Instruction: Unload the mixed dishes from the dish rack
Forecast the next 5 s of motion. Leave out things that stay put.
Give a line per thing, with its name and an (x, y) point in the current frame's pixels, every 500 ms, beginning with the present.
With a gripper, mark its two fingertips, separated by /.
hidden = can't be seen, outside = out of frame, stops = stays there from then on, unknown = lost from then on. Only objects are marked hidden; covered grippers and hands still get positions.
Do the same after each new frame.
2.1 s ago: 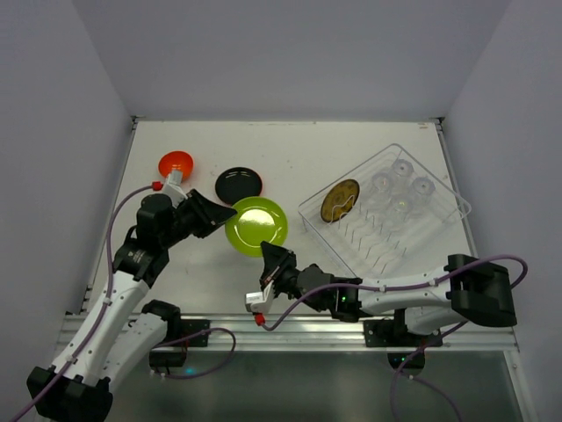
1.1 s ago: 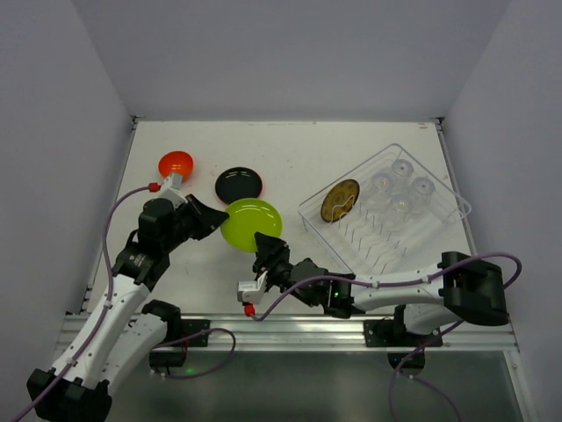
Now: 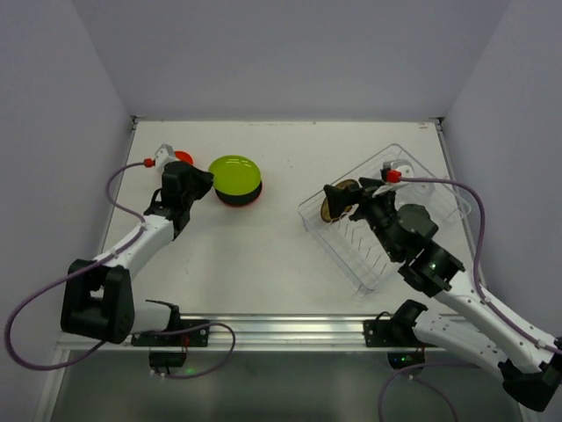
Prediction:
yellow patterned plate: (340, 200) (340, 200) (340, 200) (340, 200) (340, 200) (340, 200) (340, 200) (340, 199) (339, 194) (336, 165) (283, 201)
robot's left gripper: (210, 175)/(211, 174) (214, 168)/(215, 168) (209, 180)/(225, 170) (201, 183)/(228, 172) (161, 194)/(194, 184) (164, 210)/(197, 204) (167, 211)/(200, 205) (168, 211)/(201, 206) (168, 211)/(201, 206) (167, 213)/(200, 206) (198, 213)/(222, 200)
robot's right gripper: (327, 186)/(358, 179) (346, 195)/(376, 190) (336, 198)/(367, 193) (325, 194)/(357, 194) (322, 185)/(348, 197) (325, 186)/(340, 201) (329, 189)/(337, 197) (334, 189)/(335, 190) (338, 184)/(338, 185) (337, 164)/(337, 165) (284, 239)/(284, 238)

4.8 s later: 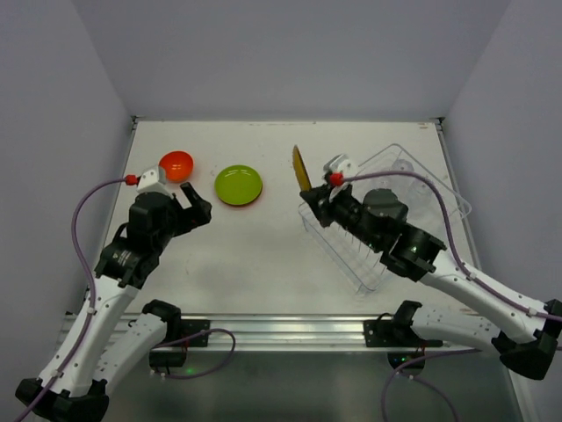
yellow patterned plate: (302, 171) (264, 231) (256, 231) (249, 223) (229, 199) (229, 188) (234, 184) (240, 185) stops
robot's left gripper: (180, 216)/(209, 205) (209, 219)/(228, 205) (223, 230)/(235, 222) (229, 227)/(229, 227) (214, 202)/(214, 201) (215, 179)/(215, 178) (210, 189)/(229, 174) (210, 195)/(233, 181) (192, 177)/(221, 165) (178, 219)/(211, 215) (185, 217)/(217, 215)
robot's right gripper: (302, 193)/(303, 192) (271, 253)/(271, 252) (259, 252)/(259, 251) (255, 254)/(258, 226) (339, 176)/(374, 175) (346, 189)/(376, 190) (345, 190)/(375, 192) (341, 193)/(372, 193) (327, 190)/(360, 189) (366, 188)/(397, 197) (390, 195)/(420, 206)

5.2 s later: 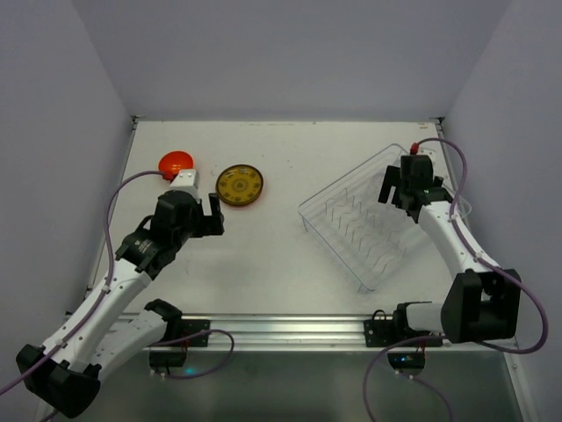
clear glass: (398, 210) (398, 210) (398, 210) (394, 204) (360, 200) (338, 209) (329, 204) hidden (183, 210) (182, 218) (182, 221)
robot's left gripper: (190, 218)/(222, 217) (192, 219)/(224, 219) (192, 219)/(223, 218) (193, 218)/(224, 219) (264, 213)/(273, 225) (324, 210)/(327, 226) (333, 216)/(333, 216) (242, 189)/(243, 189) (197, 209)/(197, 209) (191, 221)/(200, 219) (166, 190)/(201, 184)
robot's right gripper: (389, 197)/(419, 204) (385, 203)/(414, 208) (391, 206)/(414, 213) (401, 192)/(424, 203) (351, 206)/(362, 202) (344, 215)/(348, 206) (341, 220)/(347, 206) (367, 198)/(390, 207) (369, 199)/(393, 207) (368, 200)/(393, 207) (364, 203)/(388, 213)

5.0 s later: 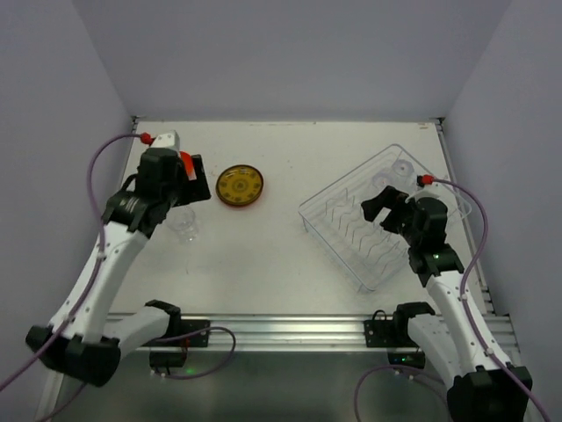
clear glass: (379, 187) (379, 187) (379, 187) (379, 187) (379, 187) (379, 187) (381, 181) (328, 194) (295, 209) (285, 210) (280, 210)
robot's left gripper: (171, 193)/(205, 187) (170, 215)/(203, 211) (169, 215)/(202, 211) (169, 215)/(202, 211) (169, 216)/(202, 211) (170, 216)/(203, 211) (171, 215)/(204, 211) (229, 201)/(247, 207) (290, 230)/(291, 245) (295, 238)/(295, 238) (247, 203)/(247, 203)
robot's right gripper: (364, 203)/(388, 212) (378, 181)/(402, 199) (373, 175)/(397, 190) (374, 182)/(392, 193) (371, 181)/(394, 193) (374, 179)/(393, 189) (378, 172)/(398, 183) (337, 184)/(347, 185) (303, 213)/(307, 208) (308, 226)/(309, 218) (336, 183)/(361, 187)

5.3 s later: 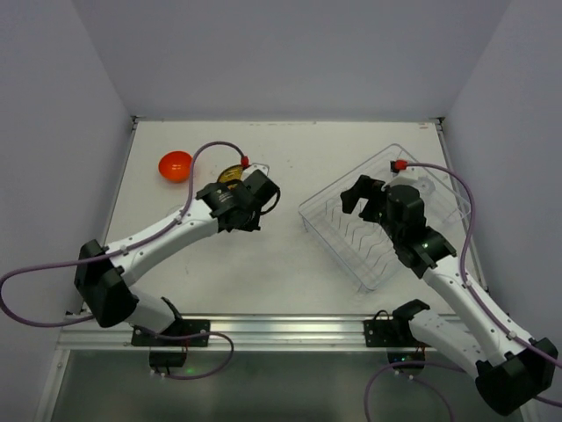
clear glass: (419, 193) (419, 193) (419, 193) (419, 193) (419, 193) hidden (419, 193) (419, 193) (411, 187) (369, 188) (326, 208)
robot's left gripper: (246, 221)/(246, 221) (232, 232)/(232, 232) (230, 232)/(231, 232) (214, 224)/(236, 231) (172, 206)/(208, 206) (161, 216)/(196, 212) (169, 216)/(204, 214) (173, 215)/(207, 215) (174, 215)/(208, 216) (226, 203)/(242, 221) (304, 234)/(303, 256)
robot's right gripper: (343, 194)/(371, 199) (354, 193)/(383, 200) (357, 193)/(385, 200) (356, 194)/(385, 201) (347, 199)/(376, 206) (378, 184)/(405, 199) (410, 179)/(433, 198) (411, 188)/(432, 204) (414, 186)/(431, 199) (354, 179)/(368, 182) (326, 223)/(328, 213)

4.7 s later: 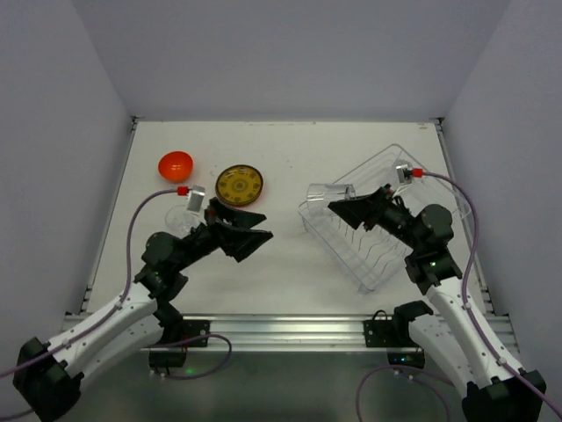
clear glass: (330, 199) (323, 213) (323, 225) (307, 212) hidden (257, 226) (252, 225) stops
robot's left gripper: (266, 216)/(272, 232) (309, 235)/(308, 255) (314, 231)/(315, 243) (316, 235)/(316, 235) (283, 209)/(283, 209) (271, 234)/(271, 234) (262, 232)/(262, 232) (254, 224)/(267, 232) (215, 190)/(250, 198) (187, 216)/(222, 220) (200, 219)/(234, 227)
robot's right gripper: (332, 204)/(338, 201) (328, 222)/(329, 212) (328, 237)/(328, 224) (326, 239)/(329, 223) (361, 215)/(385, 225) (365, 219)/(390, 230) (364, 219)/(390, 230) (363, 220)/(388, 230) (370, 206)/(397, 219) (402, 148)/(427, 166) (391, 167)/(411, 179)

